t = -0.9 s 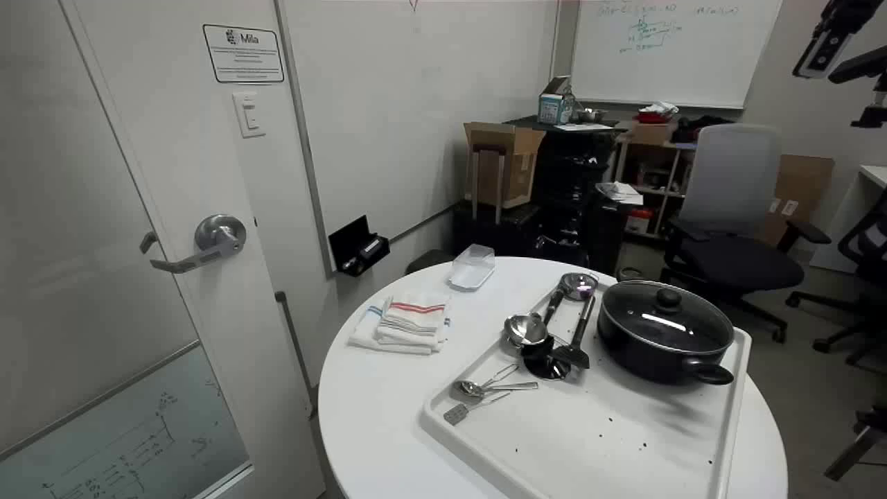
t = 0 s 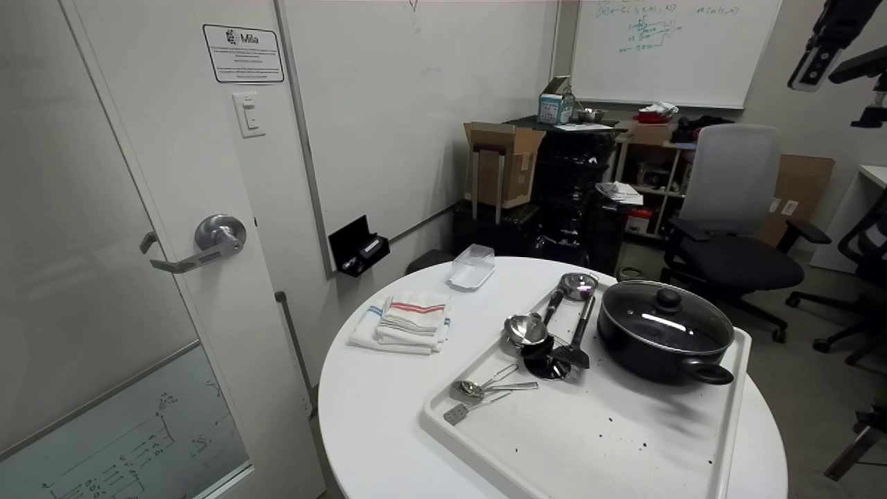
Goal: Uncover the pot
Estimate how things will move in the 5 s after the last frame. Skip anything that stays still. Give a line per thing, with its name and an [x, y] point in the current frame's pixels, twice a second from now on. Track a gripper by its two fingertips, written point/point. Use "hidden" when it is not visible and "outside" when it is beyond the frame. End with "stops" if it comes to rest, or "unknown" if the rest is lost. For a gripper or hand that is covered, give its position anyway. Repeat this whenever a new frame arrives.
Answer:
gripper: [794, 87]/[798, 90] [769, 137]/[765, 150] [748, 181]/[736, 195] [724, 205]/[707, 220] [700, 234]/[682, 250] [687, 263]/[668, 280] [692, 278]/[673, 295] [688, 293]/[671, 311] [678, 293]/[662, 309] [671, 295]/[662, 305] [671, 296]/[662, 305]

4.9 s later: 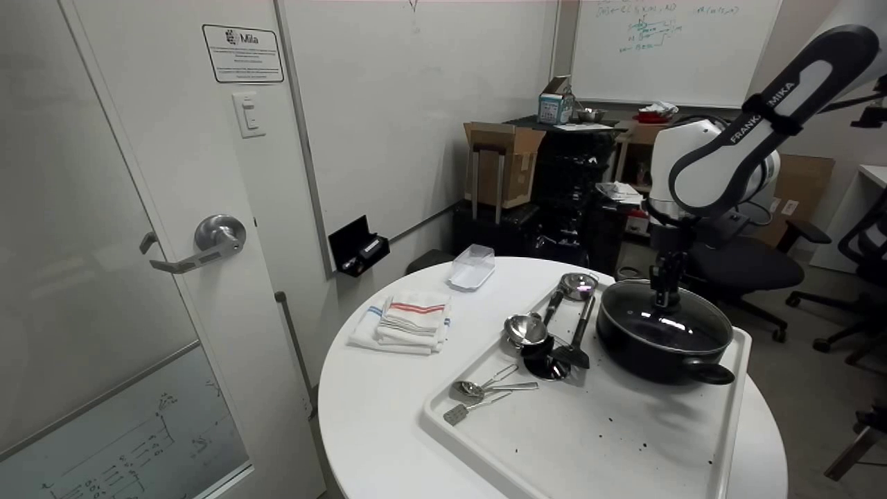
glass pot lid with black knob: [667, 313] [670, 304] [674, 297] [679, 317] [684, 357] [683, 395] [677, 415] [670, 425] [661, 434] [648, 431] [633, 426]
gripper: [671, 296]/[662, 305] [674, 289]/[665, 298] [678, 274]/[670, 284] [677, 290]/[674, 303] [680, 324]/[684, 344] [673, 359]/[681, 386] [667, 377]/[675, 404] [659, 390]/[666, 417] [652, 398]/[658, 424] [639, 398]/[645, 423] [626, 395]/[631, 418]

